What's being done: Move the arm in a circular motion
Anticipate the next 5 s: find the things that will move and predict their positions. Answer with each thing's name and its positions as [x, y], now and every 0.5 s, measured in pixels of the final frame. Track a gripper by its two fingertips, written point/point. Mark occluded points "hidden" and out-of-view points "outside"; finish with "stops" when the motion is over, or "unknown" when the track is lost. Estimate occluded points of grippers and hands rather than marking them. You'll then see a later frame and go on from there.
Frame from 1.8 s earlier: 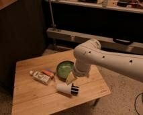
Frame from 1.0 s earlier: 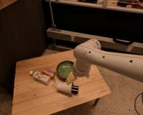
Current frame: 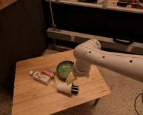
robot's right gripper: [85, 77]/[68, 84] [84, 76]/[67, 85] [66, 75]/[49, 90] [51, 68]/[35, 83] [57, 52]/[43, 62] [74, 49]/[60, 55] [92, 53]/[77, 58] [103, 65]/[88, 72] [98, 81]/[84, 92] [83, 90]/[69, 108] [59, 88]/[45, 110]

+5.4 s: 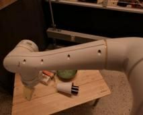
robot's right gripper: [44, 81]/[31, 102] [44, 65]/[30, 80] [61, 55]/[46, 65] [82, 52]/[67, 58] [100, 54]/[84, 59] [105, 66]/[87, 72] [95, 83]/[77, 94] [73, 93]/[56, 111] [47, 88]/[31, 110] [39, 71]/[24, 89] [53, 58]/[38, 70]

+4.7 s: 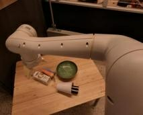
robot's right gripper: [44, 64]/[29, 79] [61, 55]/[46, 65] [83, 53]/[67, 59] [102, 59]/[84, 64] [118, 76]/[98, 80] [116, 89]/[97, 98] [91, 98]/outside [61, 101]/outside [41, 91]/[23, 114] [35, 72]/[18, 89] [46, 59]/[30, 70]

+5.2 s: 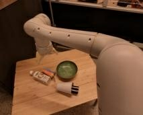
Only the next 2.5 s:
robot's right gripper: [54, 56]/[38, 65] [76, 52]/[60, 58] [95, 54]/[77, 58] [112, 65]/[93, 67] [108, 77]/[89, 83] [93, 90]/[73, 101]

